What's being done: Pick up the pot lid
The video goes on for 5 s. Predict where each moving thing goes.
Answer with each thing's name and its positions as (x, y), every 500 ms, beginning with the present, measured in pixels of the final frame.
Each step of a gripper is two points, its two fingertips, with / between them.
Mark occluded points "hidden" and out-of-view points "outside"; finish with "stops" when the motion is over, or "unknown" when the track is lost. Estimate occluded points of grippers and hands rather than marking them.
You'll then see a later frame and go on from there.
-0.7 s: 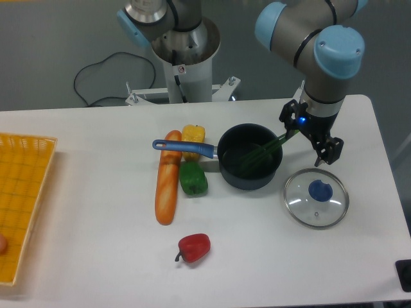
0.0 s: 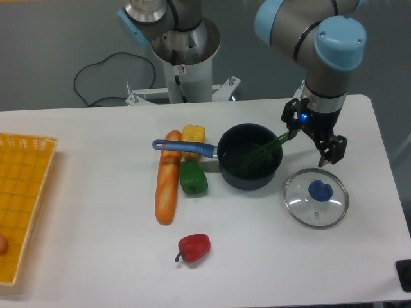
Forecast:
gripper: (320, 163)/(292, 138) (321, 170)/(291, 147) (328, 170)/(297, 147) (336, 165)/(305, 143) (330, 176)/(299, 156) (333, 185)/(302, 166) (333, 187)/(301, 170) (331, 190)/(300, 174) (332, 191)/(301, 174) (338, 194)/(307, 178) (336, 195)/(305, 179)

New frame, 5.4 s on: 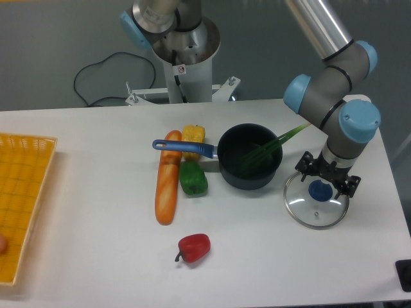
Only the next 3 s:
glass pot lid with blue knob: (317, 198) (317, 198) (315, 198) (316, 197) (322, 195) (326, 188) (326, 182)
gripper: (336, 195)/(305, 179) (334, 197)/(304, 182) (331, 197)/(307, 185) (327, 196)/(310, 187) (335, 192)/(317, 183) (341, 186)/(323, 177) (335, 175)/(317, 166)

